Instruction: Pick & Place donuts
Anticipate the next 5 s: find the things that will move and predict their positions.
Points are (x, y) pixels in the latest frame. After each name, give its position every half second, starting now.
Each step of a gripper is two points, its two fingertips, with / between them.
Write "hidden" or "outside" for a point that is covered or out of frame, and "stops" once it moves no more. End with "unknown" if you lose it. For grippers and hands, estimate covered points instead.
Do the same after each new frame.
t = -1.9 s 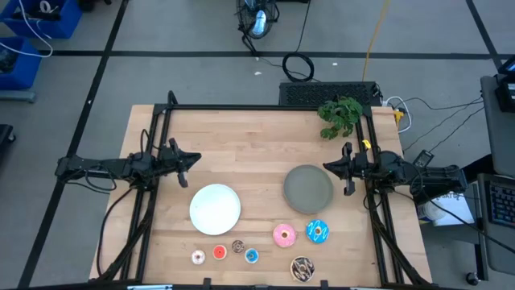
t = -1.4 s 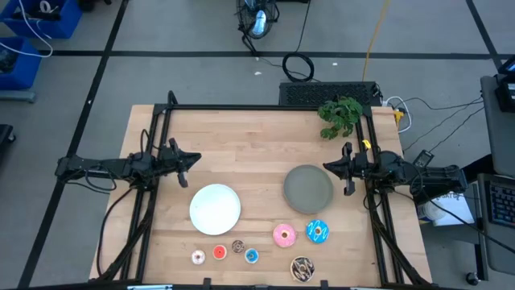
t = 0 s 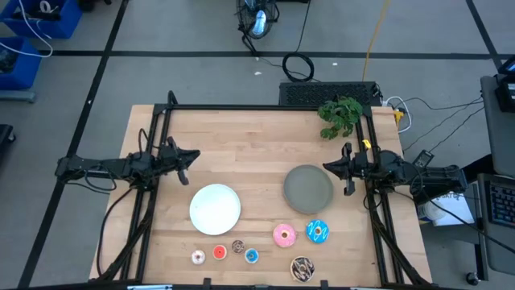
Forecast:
large blue donut: (317, 231) (317, 231) (317, 231) (317, 231) (317, 231) (317, 231) (317, 231) (317, 231) (316, 231) (314, 220) (312, 208)
robot's left gripper: (201, 151)/(202, 153) (199, 146)/(199, 148) (200, 148)/(200, 150) (198, 144)/(198, 146) stops
robot's right gripper: (323, 167)/(323, 167) (324, 166)/(324, 166) (327, 163)/(327, 163) (322, 194)/(322, 194) (321, 228)/(321, 228) (318, 240)/(317, 230) (318, 244)/(318, 234) (317, 246)/(316, 233) (318, 245)/(317, 233) (316, 239)/(316, 239) (310, 219)/(310, 218)

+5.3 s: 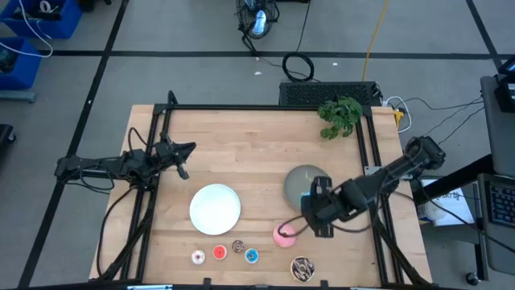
large blue donut: (311, 201) hidden hidden hidden hidden hidden (310, 176) stops
robot's right gripper: (311, 209)/(311, 208) (305, 174)/(305, 173) (304, 180)/(304, 180) (307, 185)/(307, 178) (310, 186)/(311, 173) (306, 195)/(307, 183) (302, 205)/(302, 205) (293, 221)/(293, 221) (285, 231)/(284, 229) (283, 234)/(279, 221) (282, 235)/(278, 222)

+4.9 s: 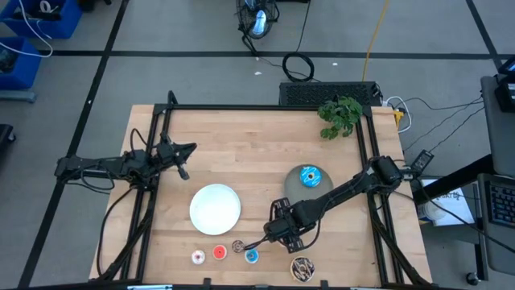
large pink donut: (284, 235) (286, 236) (296, 218) (306, 201) (315, 188) (317, 191) stops
robot's right gripper: (282, 235)/(279, 222) (284, 233)/(280, 222) (280, 224)/(279, 222) (296, 189)/(296, 188) (316, 181)/(316, 180) (320, 192)/(320, 191) (318, 190)/(318, 189) (317, 192)/(318, 186) (316, 190)/(318, 180) (302, 204)/(303, 197) (304, 236)/(304, 236)

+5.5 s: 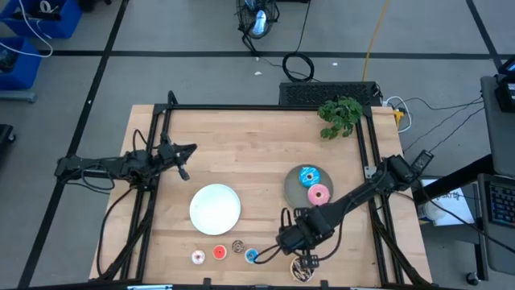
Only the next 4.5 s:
large chocolate striped donut: (302, 269) hidden hidden hidden hidden hidden hidden (298, 190) stops
robot's right gripper: (301, 244)/(301, 244) (296, 257)/(294, 248) (297, 263)/(294, 249) (299, 272)/(296, 257) (302, 269)/(298, 257) (297, 256)/(297, 254) (294, 206)/(294, 205) (297, 186)/(298, 186) stops

